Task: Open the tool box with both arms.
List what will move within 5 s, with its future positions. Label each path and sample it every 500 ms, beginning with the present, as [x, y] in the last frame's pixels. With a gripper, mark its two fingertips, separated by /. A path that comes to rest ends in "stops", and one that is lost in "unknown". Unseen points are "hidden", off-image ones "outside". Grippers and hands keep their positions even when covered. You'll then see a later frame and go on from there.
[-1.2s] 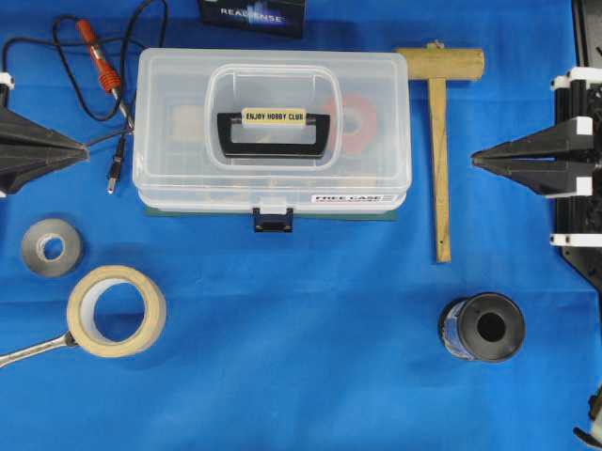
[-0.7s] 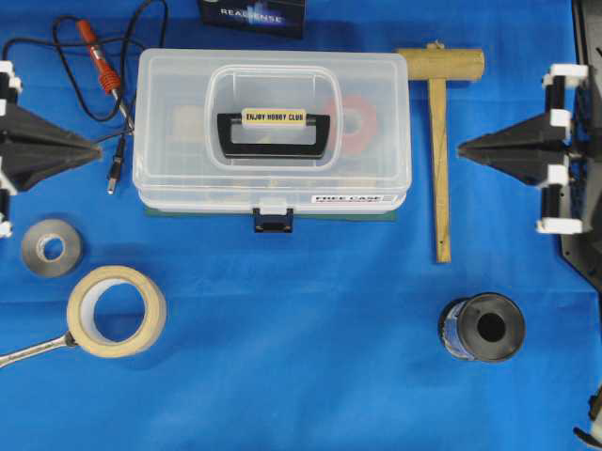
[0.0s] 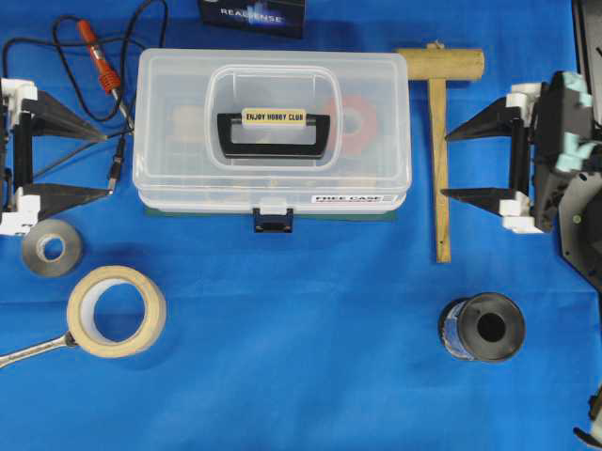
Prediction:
clear plastic tool box: [272, 132] [272, 132] [272, 132] [272, 130] [272, 125] [272, 119] [272, 112] [272, 104] stops
robot's left gripper: [108, 129]/[111, 199] [128, 116]/[138, 180] [139, 116]/[149, 179] [137, 112]/[148, 176] [125, 92]/[138, 158] [116, 57]/[134, 125] [99, 6]/[127, 71] outside/[126, 18] outside outside outside
robot's right gripper: [443, 198]/[451, 133] [424, 171]/[440, 112] [406, 163]/[423, 104] [403, 159]/[419, 100] [401, 148]/[419, 86] [411, 117]/[433, 54] [413, 78]/[442, 17] [418, 34]/outside outside outside outside

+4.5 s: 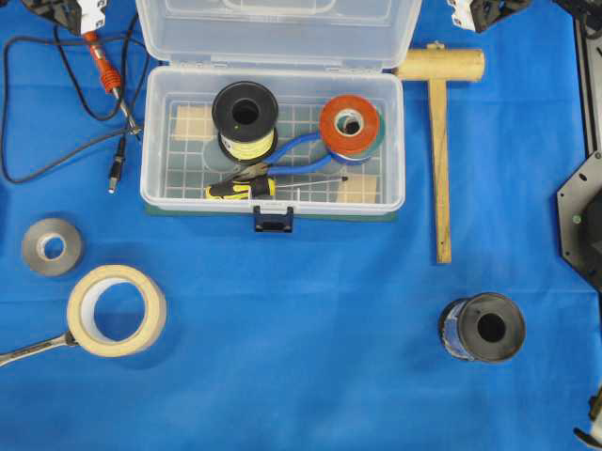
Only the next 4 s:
robot's left gripper: outside outside outside [92, 22]/[117, 91] [111, 122]/[112, 195] [87, 130]/[88, 202] [85, 149]/[81, 220] stops
robot's right gripper: outside outside outside [417, 81]/[447, 24] [410, 189]/[419, 123] [453, 201]/[460, 136] [464, 209]/[471, 150] [470, 213]/[477, 155] [472, 213]/[478, 155]

